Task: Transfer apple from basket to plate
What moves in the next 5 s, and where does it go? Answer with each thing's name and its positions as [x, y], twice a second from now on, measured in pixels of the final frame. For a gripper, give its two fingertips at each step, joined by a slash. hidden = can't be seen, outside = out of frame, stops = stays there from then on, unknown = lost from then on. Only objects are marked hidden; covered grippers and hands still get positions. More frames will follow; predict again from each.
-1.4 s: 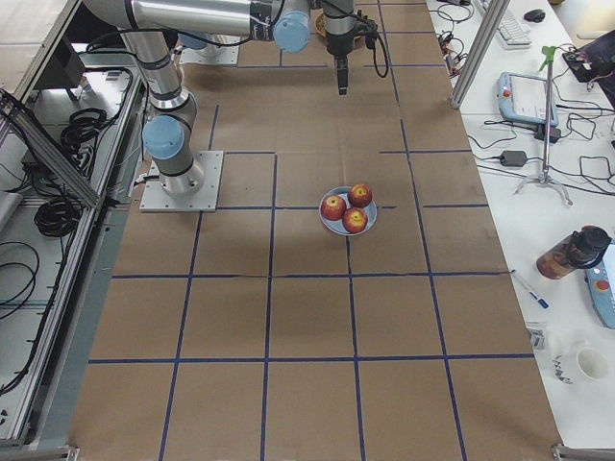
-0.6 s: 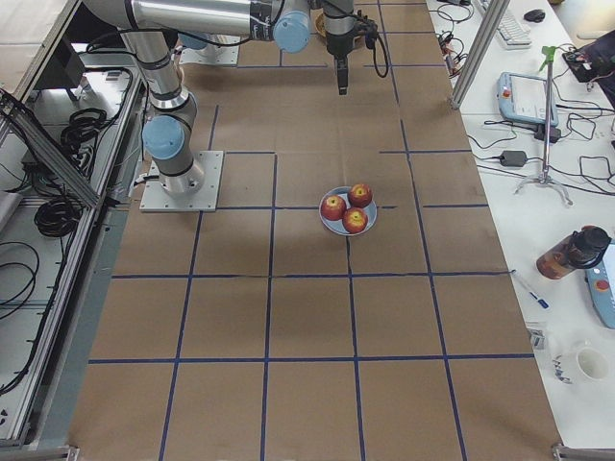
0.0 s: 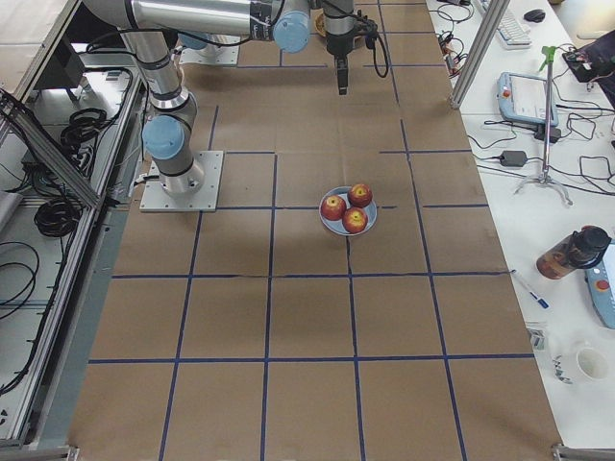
robot's left gripper: outside/[330, 0] outside/[331, 0] outside outside/[336, 4] [349, 2]/[338, 10] [348, 12]/[337, 19] [351, 22]/[340, 30] [349, 28]/[338, 36] [346, 32]/[336, 39] [347, 24]/[341, 29] [346, 19]/[340, 25]

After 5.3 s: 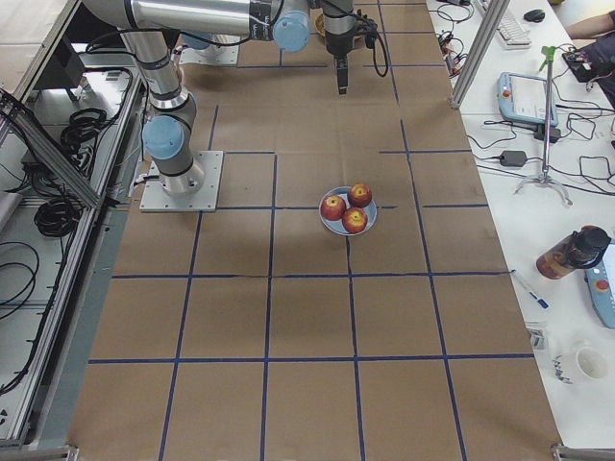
robot's left gripper: [339, 23]/[335, 29] [329, 33]/[327, 39] [322, 56]/[320, 63] [329, 83]/[328, 90] [335, 96]/[334, 103] [336, 96]/[336, 105] [336, 63]/[335, 75] [326, 3]/[323, 16] outside stops
robot's right gripper: [341, 75]/[343, 94] [341, 74]/[343, 94] [341, 75]/[343, 94] [341, 76]/[342, 95] [341, 75]/[343, 95] [342, 75]/[343, 94] [342, 74]/[344, 93] [342, 71]/[343, 90] [345, 62]/[345, 79] [345, 66]/[345, 82] [342, 81]/[342, 96]

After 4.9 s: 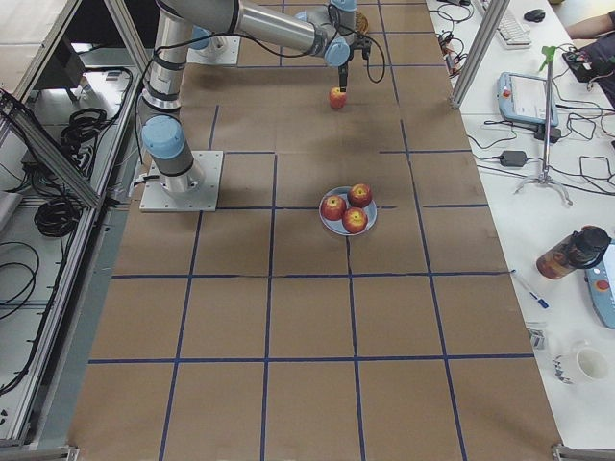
red-yellow apple: [337, 98] [340, 96] [342, 94] [348, 97] [359, 106] [360, 142] [358, 182] [355, 191] [353, 193] stops
robot's right gripper: [343, 77]/[343, 93] [339, 93]/[339, 108] [340, 96]/[340, 106] [350, 88]/[349, 97] [361, 101]/[361, 111] [364, 139]/[367, 151] [358, 180]/[361, 193] [353, 188]/[357, 201] [355, 193]/[358, 206] [352, 183]/[358, 206] [354, 150]/[361, 173]

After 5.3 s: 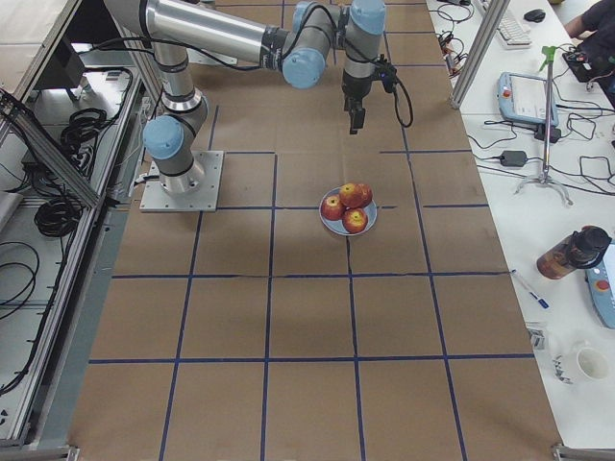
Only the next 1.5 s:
robot's right gripper: [348, 113]/[353, 135] [336, 80]/[338, 99] [335, 74]/[336, 94] [335, 74]/[336, 94]

